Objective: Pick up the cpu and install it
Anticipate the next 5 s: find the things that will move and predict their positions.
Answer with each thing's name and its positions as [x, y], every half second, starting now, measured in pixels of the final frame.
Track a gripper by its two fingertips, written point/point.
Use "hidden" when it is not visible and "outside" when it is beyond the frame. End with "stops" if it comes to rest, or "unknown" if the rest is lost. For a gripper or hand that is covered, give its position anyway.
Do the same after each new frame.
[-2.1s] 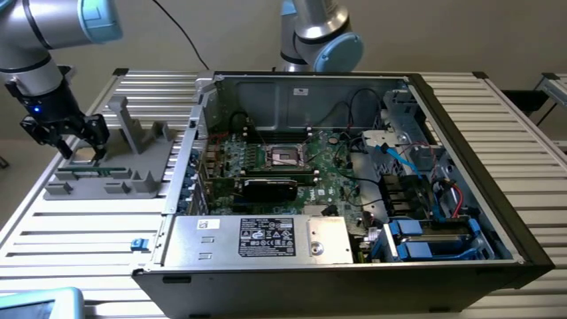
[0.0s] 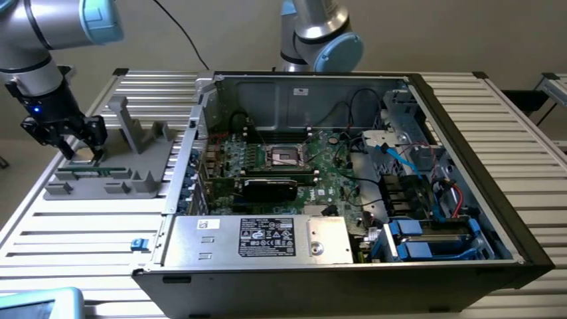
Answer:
silver square CPU: [83, 155] [83, 155] [83, 155] [81, 153] [78, 148] [74, 140] [70, 133] [67, 124] [66, 114] [66, 104] [68, 94]
gripper: [99, 156]/[72, 156] [99, 156]/[72, 157] [97, 157]/[74, 157] [96, 156]/[74, 156] [92, 150]/[69, 150] [88, 142]/[64, 142] [84, 134]/[60, 134] [83, 126]/[58, 126] [82, 117]/[56, 117] [83, 107]/[56, 107] [85, 97]/[57, 97]

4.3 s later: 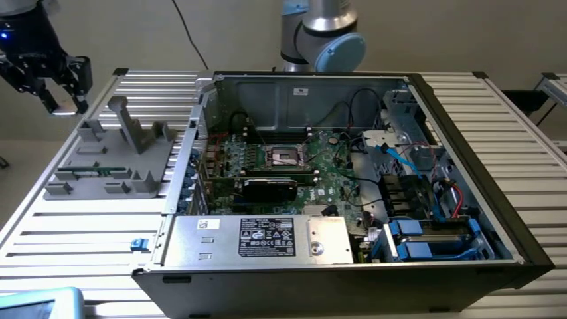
silver square CPU: [66, 108] [67, 98] [69, 88] [73, 78] [79, 68] [89, 64] [102, 63] [114, 61] [126, 60] [139, 60] [152, 61]
gripper: [83, 111]/[56, 111] [84, 101]/[57, 101] [87, 91]/[58, 90] [90, 80]/[61, 80] [96, 71]/[66, 70] [106, 66]/[75, 64] [118, 63]/[87, 62] [132, 63]/[101, 61] [145, 63]/[114, 62] [155, 64]/[125, 62] [168, 64]/[138, 63]

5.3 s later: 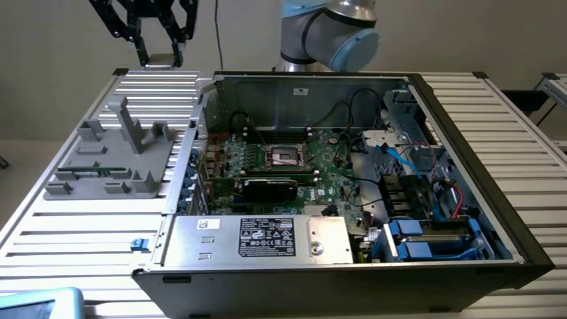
silver square CPU: [160, 61] [174, 62] [188, 63] [202, 64] [216, 65] [227, 66] [237, 66] [246, 66] [255, 66] [263, 68] [272, 71]
gripper: [177, 65]/[147, 64] [192, 65]/[162, 65] [206, 67]/[176, 66] [220, 68]/[191, 68] [232, 69]/[203, 69] [241, 70]/[213, 70] [251, 70]/[222, 70] [260, 70]/[232, 70] [269, 71]/[240, 70] [277, 72]/[249, 71] [286, 74]/[258, 73]

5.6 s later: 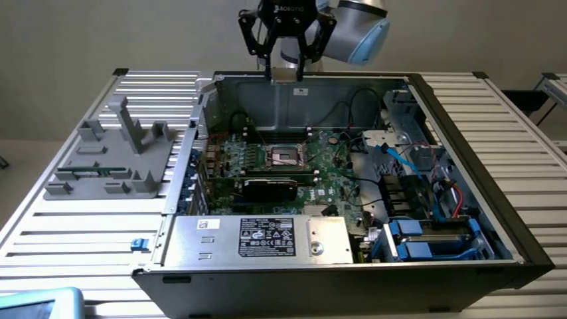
silver square CPU: [283, 75] [286, 79] [288, 83] [289, 87] [289, 90] [289, 92] stops
gripper: [297, 79]/[270, 78] [302, 83]/[275, 83] [303, 88]/[276, 88] [303, 92]/[276, 92] [302, 94]/[276, 93] [301, 96]/[276, 95] stops

